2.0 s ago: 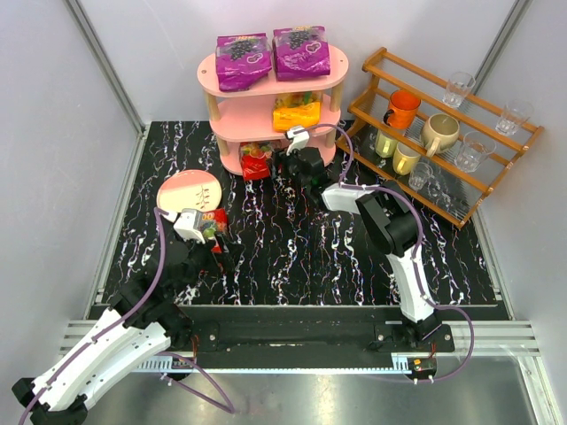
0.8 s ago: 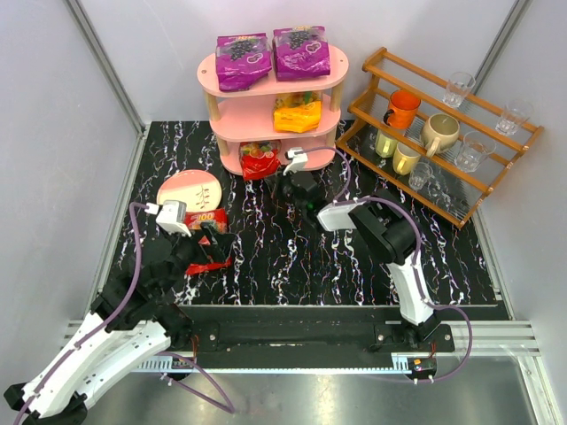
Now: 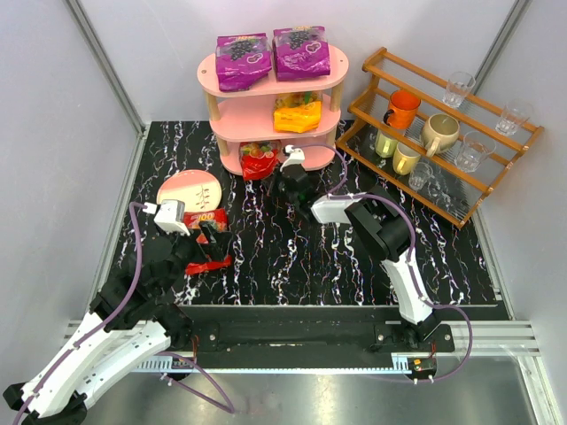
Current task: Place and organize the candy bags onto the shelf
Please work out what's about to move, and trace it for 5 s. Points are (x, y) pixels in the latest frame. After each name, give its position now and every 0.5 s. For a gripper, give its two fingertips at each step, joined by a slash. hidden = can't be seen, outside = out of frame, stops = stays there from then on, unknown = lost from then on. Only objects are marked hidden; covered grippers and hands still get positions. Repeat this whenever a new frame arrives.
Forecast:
red candy bag: (206, 241) (206, 241) (206, 241) (206, 241) (206, 241) (206, 241) (219, 244) (253, 248) (270, 244) stops
left gripper: (233, 234)/(221, 259) (229, 234)/(217, 259) (228, 235)/(215, 259) (227, 234)/(215, 259) (226, 233)/(214, 258) (225, 233)/(212, 258) (224, 234)/(211, 260) (223, 235)/(211, 261) (224, 235)/(211, 261) (223, 237)/(209, 264) (222, 239)/(207, 266)
right gripper: (268, 194)/(272, 175) (261, 184)/(265, 165) (262, 184)/(267, 165) (268, 186)/(273, 167) (262, 204)/(269, 185) (225, 239)/(237, 215) (236, 253)/(244, 229) (273, 254)/(282, 235) (299, 254)/(310, 227) (295, 260)/(300, 237) (291, 266)/(290, 247)

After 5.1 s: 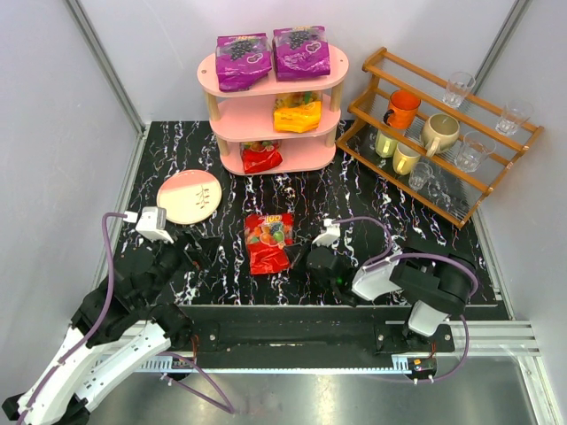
red candy bag: (269, 243) (294, 218) (307, 191) (304, 173) (300, 163) (302, 158) (303, 153) (302, 150) stops
left gripper: (221, 239)/(206, 267) (223, 239)/(210, 265) (227, 237)/(215, 262) (228, 236)/(217, 260) stops
right gripper: (291, 267)/(288, 249) (308, 238)/(305, 218) (319, 203)/(315, 183) (319, 181)/(313, 163) (318, 172)/(311, 154) (321, 167)/(315, 151) (324, 164)/(319, 148) (322, 161)/(319, 146) stops

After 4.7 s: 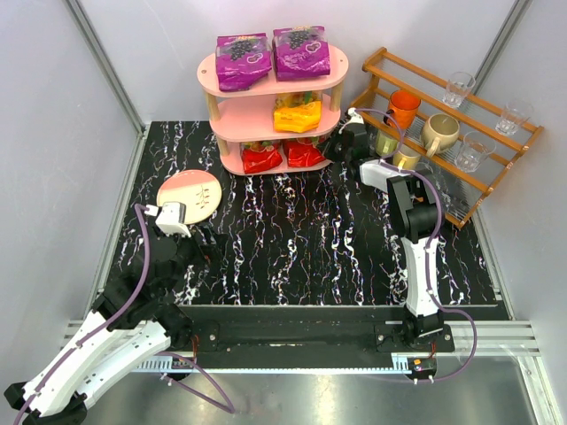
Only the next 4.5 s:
right gripper: (324, 158)/(322, 144) (321, 159)/(318, 147) (320, 155)/(314, 143) (326, 155)/(318, 142) (324, 166)/(317, 155) (323, 169)/(316, 158) (325, 169)/(317, 159) (328, 167)/(320, 157) (334, 166)/(325, 155) (345, 217)/(334, 198)

